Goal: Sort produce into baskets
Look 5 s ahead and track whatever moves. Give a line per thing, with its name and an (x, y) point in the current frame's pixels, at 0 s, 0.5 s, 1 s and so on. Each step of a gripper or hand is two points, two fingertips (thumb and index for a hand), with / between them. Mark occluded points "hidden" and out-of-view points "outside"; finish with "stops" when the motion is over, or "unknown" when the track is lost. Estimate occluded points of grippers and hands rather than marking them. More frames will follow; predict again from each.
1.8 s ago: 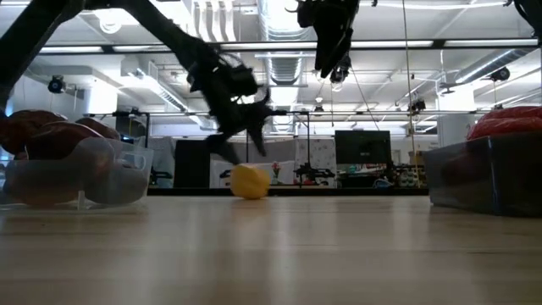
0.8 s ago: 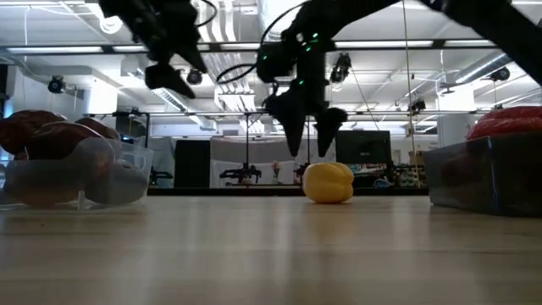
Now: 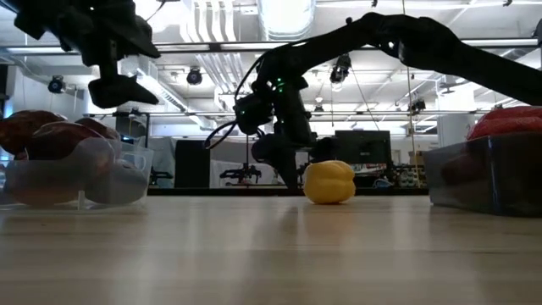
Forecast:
yellow bell pepper: (329, 182) (329, 182) (339, 182) (345, 138) hidden hidden hidden hidden hidden hidden hidden
robot's left gripper: (156, 100)/(158, 60) (146, 91)/(146, 45) (140, 87)/(141, 39) (128, 75)/(124, 20) (164, 31)/outside outside outside outside outside outside (141, 27)/outside
robot's right gripper: (298, 195)/(328, 191) (302, 194)/(328, 190) (314, 195)/(333, 191) (311, 170)/(330, 171) outside/(400, 20) outside outside outside outside/(453, 6) outside outside

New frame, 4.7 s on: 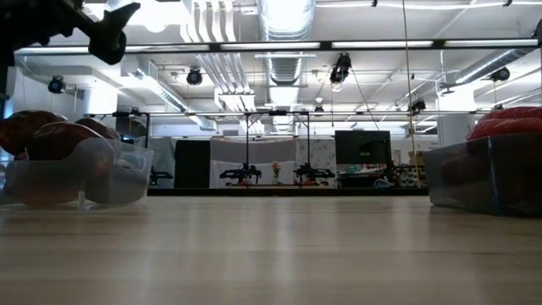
pink plastic basket: hidden hidden hidden hidden hidden hidden (419, 147) (359, 152) (313, 148) (281, 138) (275, 110)
white plastic basket: hidden hidden hidden hidden hidden hidden (418, 159) (361, 167) (318, 163) (288, 157) (291, 142)
hand on the left: outside outside outside outside outside outside outside outside outside (262, 136)/(267, 147) (249, 121)/(263, 129)
hand on the right: outside outside outside outside outside outside outside (367, 158)/(357, 173) (327, 153)/(322, 169) (296, 144)/(293, 164) (316, 131)/(304, 156)
robot's left gripper: (136, 1)/outside (132, 27)/outside (137, 42)/(107, 12) (148, 69)/(134, 46) (143, 78)/(122, 59) (143, 93)/(122, 70) (144, 100)/(123, 79) stops
robot's right gripper: outside outside outside (444, 35)/(440, 38) (437, 50)/(434, 53) (435, 64)/(432, 67) (435, 65)/(432, 68) (440, 58)/(437, 61) (446, 44)/(442, 48) (444, 49)/(441, 52) (444, 49)/(441, 52)

